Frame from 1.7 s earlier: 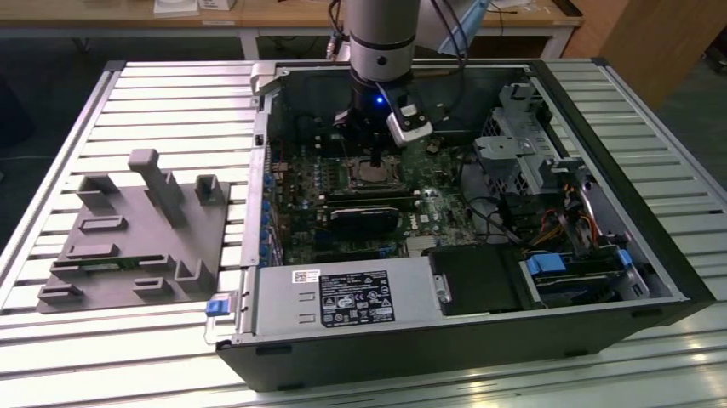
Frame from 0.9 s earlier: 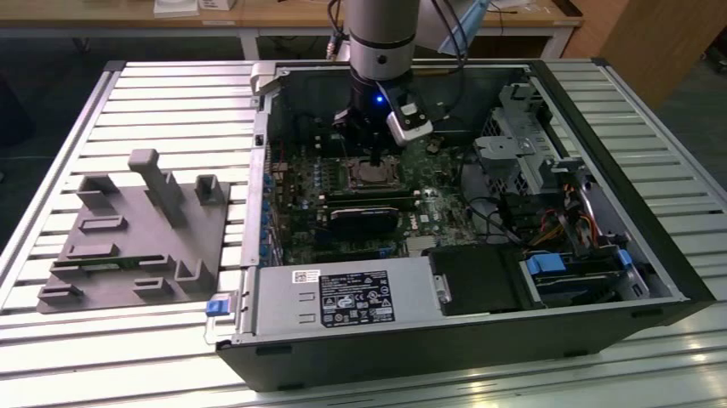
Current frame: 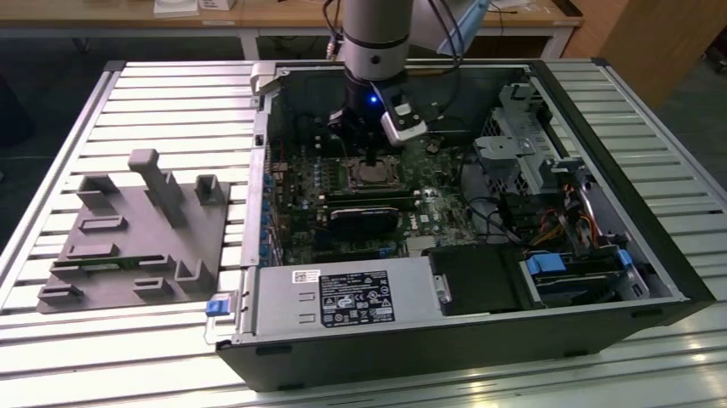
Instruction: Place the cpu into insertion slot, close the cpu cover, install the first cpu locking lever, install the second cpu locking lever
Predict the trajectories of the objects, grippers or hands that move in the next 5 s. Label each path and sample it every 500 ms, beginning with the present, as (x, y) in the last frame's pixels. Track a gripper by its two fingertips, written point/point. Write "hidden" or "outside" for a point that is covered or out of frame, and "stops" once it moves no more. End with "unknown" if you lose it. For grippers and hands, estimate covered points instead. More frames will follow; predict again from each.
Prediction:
gripper: (372, 167)/(372, 167) (368, 168)/(368, 168) (366, 168)/(365, 168) (364, 168)/(363, 168) (362, 168)/(361, 168) (358, 168)/(358, 168) (353, 169)/(353, 169) (348, 169)/(348, 169) stops

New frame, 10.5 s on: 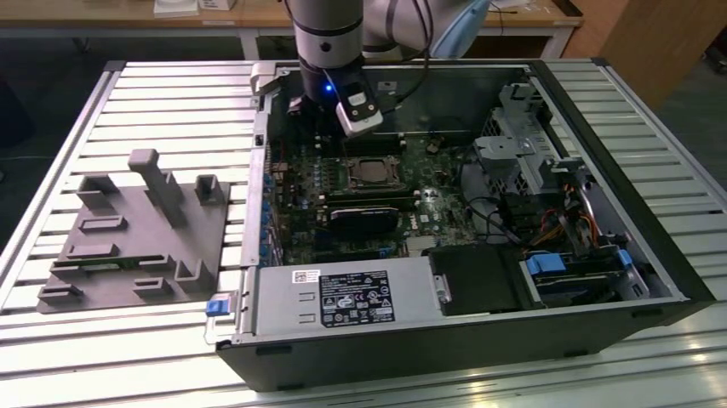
metal CPU locking lever: (342, 142) (342, 142) (342, 142) (342, 142) (342, 142) (342, 142) (343, 142) (343, 142) (344, 141) (348, 141) (360, 147)
gripper: (339, 156)/(338, 156) (338, 153)/(338, 153) (337, 152)/(336, 152) (335, 149)/(335, 149) (334, 147)/(333, 147) (333, 144)/(333, 144) (333, 142)/(332, 142) (334, 142)/(333, 142) (338, 142)/(337, 142) (343, 142)/(343, 142) (348, 141)/(348, 141)

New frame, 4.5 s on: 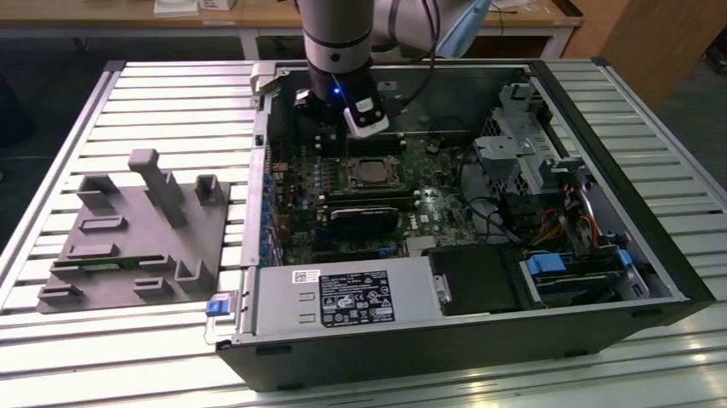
metal CPU locking lever: (348, 141) (360, 147) (365, 150) stops
gripper: (343, 142)/(343, 142) (348, 141)/(348, 141) (354, 141)/(354, 141) (362, 141)/(362, 141) (370, 140)/(369, 140) (372, 140)/(371, 140) (372, 140)/(372, 140) (372, 140)/(372, 140) (373, 142)/(372, 142) (374, 145)/(374, 145) (375, 148)/(375, 148)

